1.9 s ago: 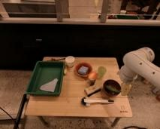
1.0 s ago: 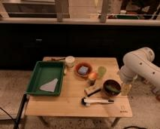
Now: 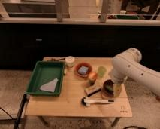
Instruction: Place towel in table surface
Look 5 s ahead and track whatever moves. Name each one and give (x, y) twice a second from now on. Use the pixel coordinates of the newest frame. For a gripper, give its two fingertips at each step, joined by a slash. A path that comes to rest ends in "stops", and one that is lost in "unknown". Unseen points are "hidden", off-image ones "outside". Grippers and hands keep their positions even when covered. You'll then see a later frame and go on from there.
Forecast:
robot's right gripper: (117, 95)/(111, 77) (111, 94)/(104, 76) (104, 92)/(97, 75) (97, 91)/(90, 74) (92, 89)/(85, 73) (92, 88)/(85, 72) (87, 88)/(81, 71) (83, 87)/(77, 70) (81, 85)/(76, 69) (79, 84)/(75, 68) (76, 83)/(73, 67)

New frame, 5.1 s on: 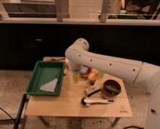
robot's right gripper: (76, 83)/(72, 66) (74, 82)/(71, 66) (73, 81)/(71, 65) (71, 82)/(70, 67) (70, 82)/(69, 66) (64, 81)/(62, 66) (61, 82)/(57, 68) (57, 84)/(53, 70) (55, 85)/(50, 71) (55, 85)/(49, 72) (54, 87)/(48, 74)

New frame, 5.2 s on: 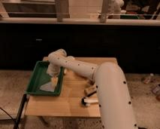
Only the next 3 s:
robot's right gripper: (54, 87)/(48, 75) (54, 88)/(49, 75) (54, 88)/(49, 75) (54, 89)/(49, 77) (54, 91)/(49, 78) (53, 89)/(49, 81) (52, 86)/(52, 84)

